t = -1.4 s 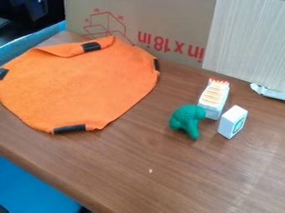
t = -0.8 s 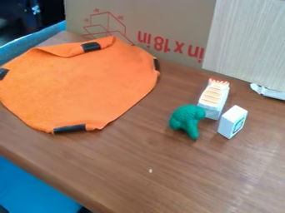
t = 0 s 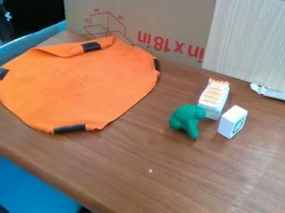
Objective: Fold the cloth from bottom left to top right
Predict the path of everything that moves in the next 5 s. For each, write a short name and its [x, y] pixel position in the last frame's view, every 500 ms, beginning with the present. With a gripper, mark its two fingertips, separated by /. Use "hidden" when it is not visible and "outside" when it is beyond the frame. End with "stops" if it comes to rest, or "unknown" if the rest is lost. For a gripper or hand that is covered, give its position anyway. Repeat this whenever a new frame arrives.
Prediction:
orange cloth with black tape: [79, 84] [79, 84] [79, 84] [79, 84] [79, 84] [79, 85] [80, 86] [86, 85] [91, 84] [99, 82] [107, 79]
black robot gripper: [6, 41]/[0, 44] [3, 58]/[0, 62] [5, 65]/[0, 70] [8, 68]/[0, 74] [7, 76]/[0, 80] [9, 83]/[0, 82] [14, 78]/[9, 77] [34, 60]/[28, 60] [55, 43]/[47, 42] [84, 46]/[76, 45] [112, 49]/[105, 48]

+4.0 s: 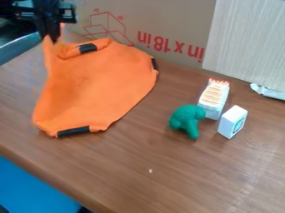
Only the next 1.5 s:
orange cloth with black tape: [91, 84] [99, 82] [107, 79] [115, 76]
black robot gripper: [55, 43]/[47, 42] [84, 46]/[76, 45] [112, 49]/[105, 48] [141, 52]/[133, 51]

